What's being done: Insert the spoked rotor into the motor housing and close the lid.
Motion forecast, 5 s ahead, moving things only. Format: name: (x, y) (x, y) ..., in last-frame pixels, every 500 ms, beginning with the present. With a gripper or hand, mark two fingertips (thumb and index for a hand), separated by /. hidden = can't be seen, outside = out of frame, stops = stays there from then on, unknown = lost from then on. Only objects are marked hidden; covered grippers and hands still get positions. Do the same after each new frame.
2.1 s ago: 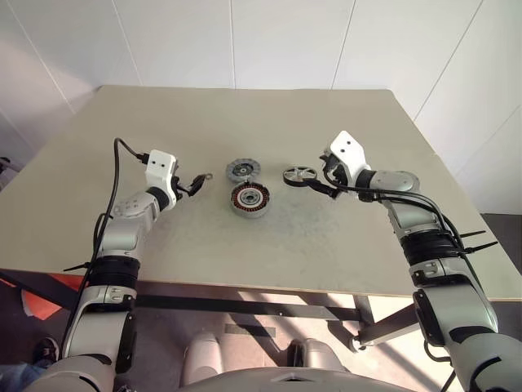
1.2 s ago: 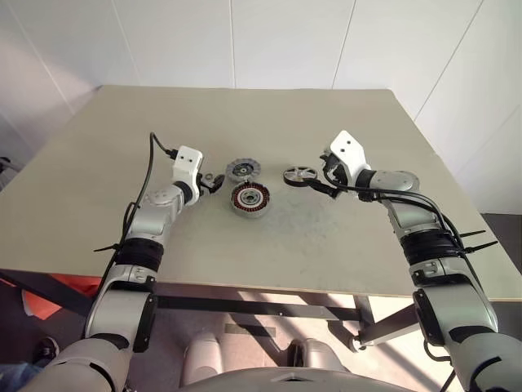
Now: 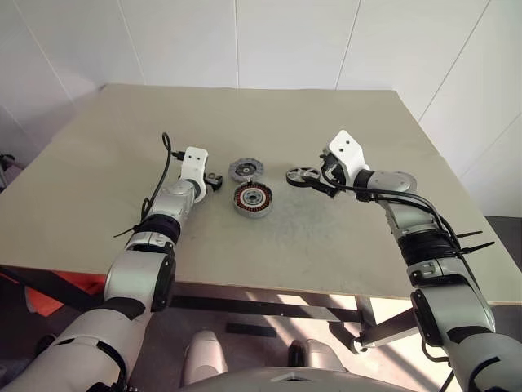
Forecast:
small metal bearing: (211, 176) (214, 177) (214, 177) hidden hidden hidden hidden (250, 197) stops
left gripper: (221, 177)/(205, 174) (221, 177)/(210, 175) (220, 177)/(211, 175) (231, 183)/(224, 180) (245, 190)/(239, 186) (259, 198)/(254, 193) (258, 192)/(251, 185) (258, 185)/(249, 176) (237, 164)/(228, 159) (208, 171)/(197, 167) (205, 173)/(194, 170)
right gripper: (303, 179)/(320, 156) (303, 178)/(320, 156) (303, 175)/(321, 154) (304, 174)/(323, 154) (306, 174)/(326, 154) (308, 175)/(329, 154) (309, 173)/(329, 153) (308, 174)/(328, 154) (281, 176)/(297, 155) (256, 189)/(268, 176) (250, 191)/(261, 182)
human hand: outside outside outside outside outside (516, 139)/(510, 147) (514, 141)/(506, 148) (517, 142)/(510, 148) (509, 133)/(501, 138) (514, 119)/(504, 126) outside

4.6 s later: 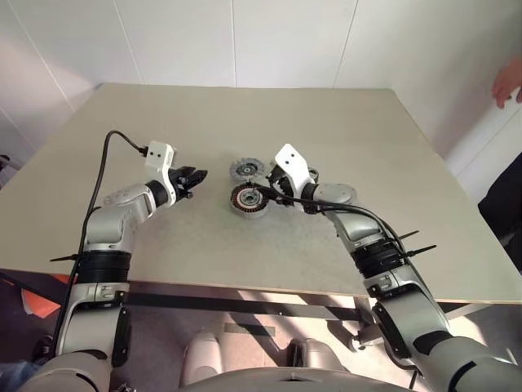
left gripper: (207, 171)/(196, 168) (205, 174)/(194, 171) (203, 176)/(191, 173) (202, 179)/(190, 175) (201, 179)/(189, 176) (200, 180)/(188, 178) (199, 180)/(187, 178) (200, 182)/(188, 179) stops
right gripper: (253, 185)/(267, 176) (250, 192)/(260, 184) (246, 199)/(253, 192) (244, 201)/(250, 194) (243, 204)/(248, 194) (241, 204)/(246, 193) (238, 203)/(244, 192) (241, 200)/(247, 191) stops

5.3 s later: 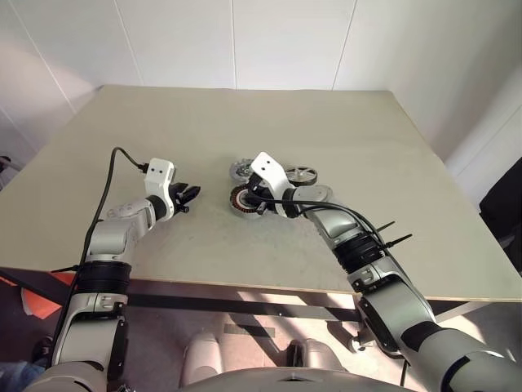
spoked rotor: (300, 176) (300, 176) (300, 176) (300, 176) (299, 176) (298, 176) (298, 176) (296, 169) (286, 154) (252, 175) (250, 194)
left gripper: (201, 187)/(188, 185) (201, 188)/(188, 185) (201, 189)/(189, 186) (201, 189)/(189, 186) (205, 191)/(194, 188) (211, 192)/(200, 190) (213, 196)/(202, 193) (209, 197)/(198, 194) stops
right gripper: (244, 198)/(249, 193) (242, 205)/(250, 193) (244, 194)/(250, 189) (244, 198)/(249, 194) (281, 186)/(286, 182) (327, 171)/(332, 168) (316, 165)/(318, 161) (305, 174)/(306, 169) (292, 162)/(292, 156) (260, 180)/(261, 176) (256, 199)/(258, 195)

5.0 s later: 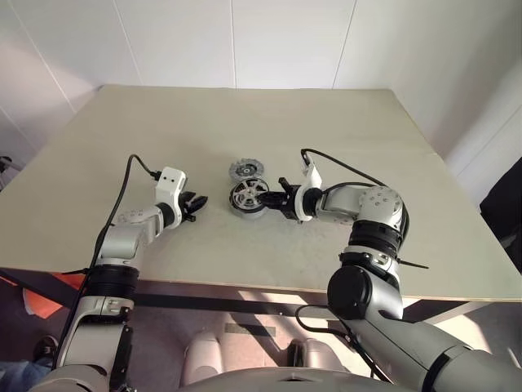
spoked rotor: (250, 194) (250, 194) (249, 191) (247, 194) (241, 186) (240, 184) (241, 181) (241, 185) (243, 174) (245, 173) (248, 172)
right gripper: (256, 199)/(258, 195) (256, 198)/(258, 194) (256, 196)/(259, 192) (253, 198)/(254, 194) (247, 179)/(245, 172) (244, 173)/(241, 167) (244, 169)/(241, 163) (246, 176)/(245, 170) (252, 166)/(250, 160) (257, 166)/(254, 160) (260, 165)/(258, 158)

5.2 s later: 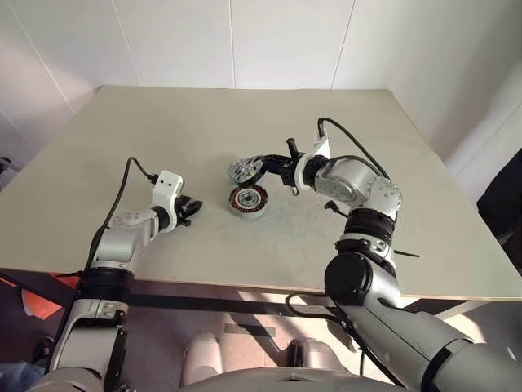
spoked rotor: (249, 171) (245, 177) (239, 186) (234, 189) (235, 188) (242, 187) (244, 187) (245, 189) (246, 190) (247, 192) (248, 195)
right gripper: (262, 164)/(259, 158) (257, 170)/(255, 164) (251, 179)/(248, 172) (247, 181)/(244, 175) (249, 182)/(245, 176) (255, 182)/(252, 176) (258, 184)/(255, 173) (261, 188)/(256, 172) (263, 191)/(258, 170) (260, 183)/(259, 168) (253, 181)/(256, 173)

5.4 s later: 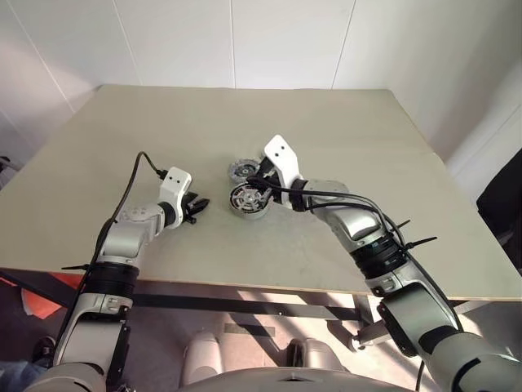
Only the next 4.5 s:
gray round lid: (245, 171) (245, 172) (245, 172) (243, 171) (241, 170) (244, 167) (252, 163) hidden hidden (287, 200)
left gripper: (210, 200)/(198, 194) (219, 195)/(208, 189) (225, 186)/(214, 180) (227, 189)/(216, 181) (226, 191)/(214, 184) (225, 192)/(212, 186) (226, 194)/(214, 187) (227, 199)/(216, 194) (224, 198)/(212, 193) (221, 194)/(208, 189)
right gripper: (247, 180)/(254, 176) (243, 196)/(249, 191) (259, 172)/(257, 163) (263, 199)/(260, 186) (259, 204)/(257, 195) (258, 200)/(256, 195) (258, 198)/(258, 193) (256, 205)/(257, 199) (240, 211)/(242, 205) (232, 200)/(232, 188)
human hand: outside outside outside outside outside (520, 132)/(514, 132) (518, 140)/(509, 141) (519, 146)/(511, 148) (517, 149)/(508, 150) (519, 145)/(510, 145)

